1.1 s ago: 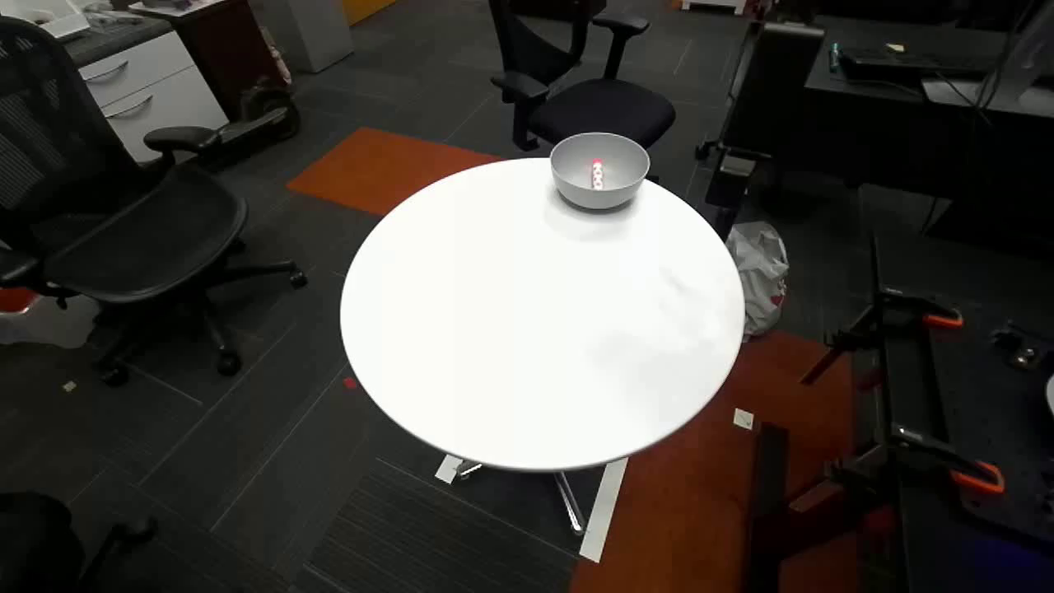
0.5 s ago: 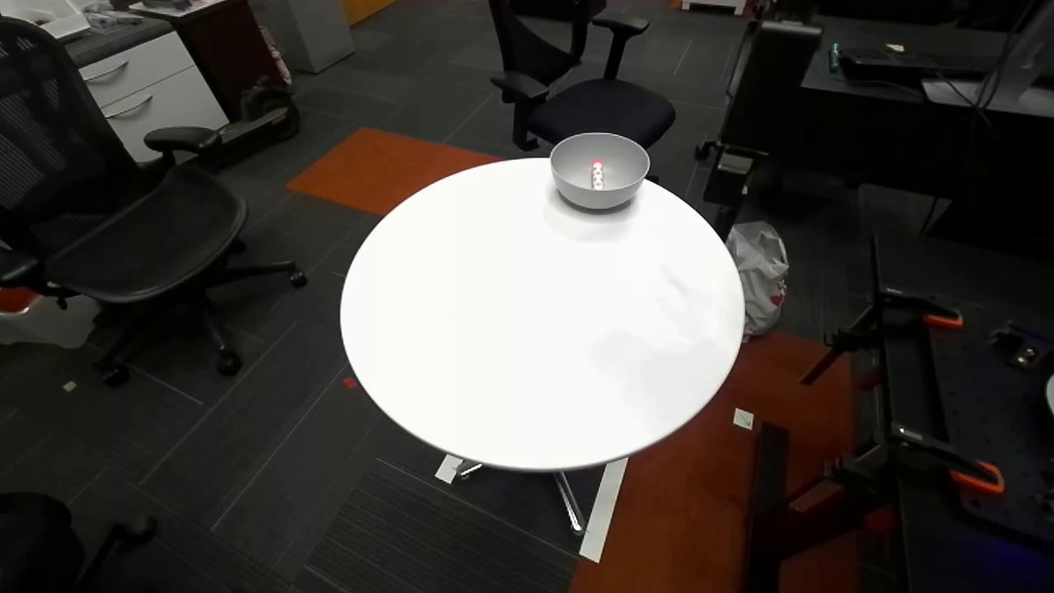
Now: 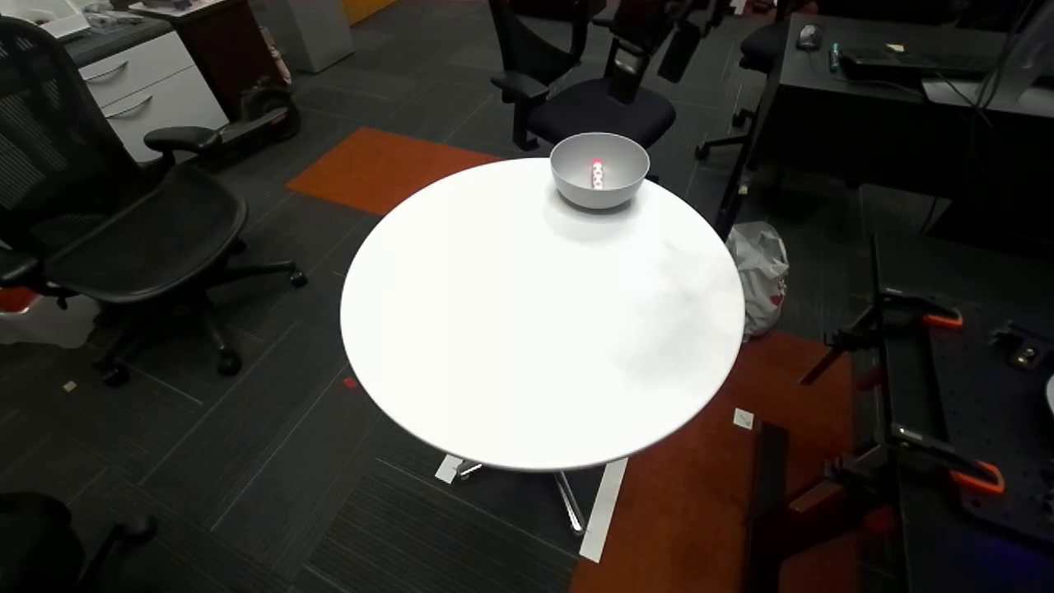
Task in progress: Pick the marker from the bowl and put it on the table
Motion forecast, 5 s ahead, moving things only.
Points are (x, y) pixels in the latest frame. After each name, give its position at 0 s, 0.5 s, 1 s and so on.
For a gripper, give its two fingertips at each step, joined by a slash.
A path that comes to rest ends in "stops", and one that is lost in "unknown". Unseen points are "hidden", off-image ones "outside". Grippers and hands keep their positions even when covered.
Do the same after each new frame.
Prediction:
white marker with red dots and red cap: (596, 180) (596, 180) (596, 180) (596, 180) (596, 180) (596, 180) (596, 180) (596, 179) (596, 177) (596, 175) (592, 141)
gripper: (665, 79)/(622, 101) (630, 56)/(575, 65) (629, 80)/(571, 83) (637, 103)/(579, 105) (635, 128)/(580, 129) (624, 136)/(573, 131) (619, 155)/(570, 150) (622, 171)/(574, 168) (615, 177)/(580, 176) (603, 181)/(593, 181) (598, 151)/(588, 150)

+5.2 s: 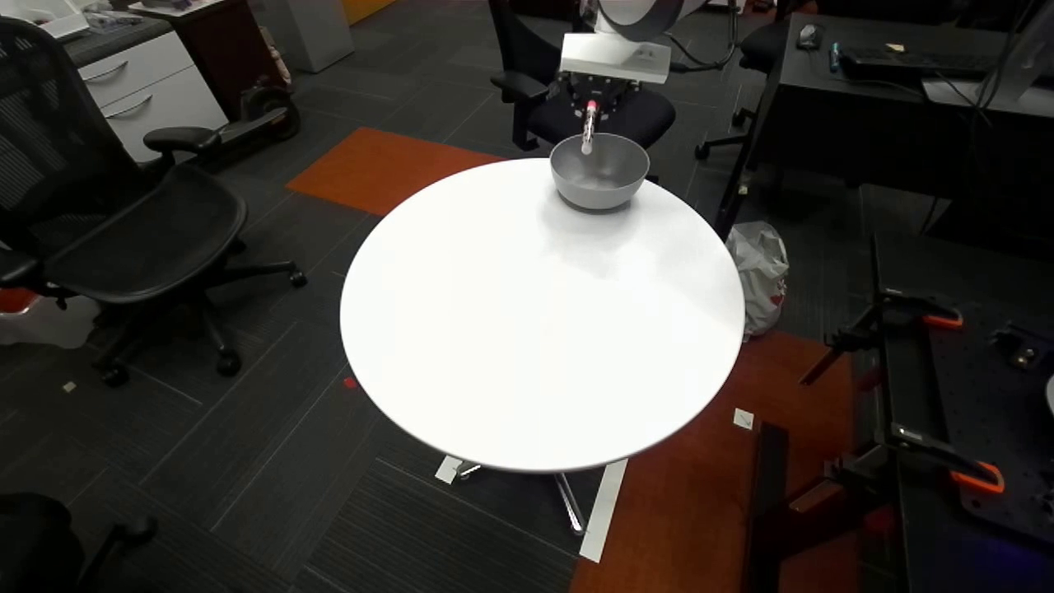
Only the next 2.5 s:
white marker with red dots and red cap: (590, 127) (568, 126) (541, 189) (541, 249) (542, 298) (532, 313)
gripper: (595, 128)/(584, 126) (571, 117)/(558, 116) (529, 171)/(515, 174) (524, 248)/(513, 254) (526, 279)/(516, 286) (532, 259)/(501, 280)

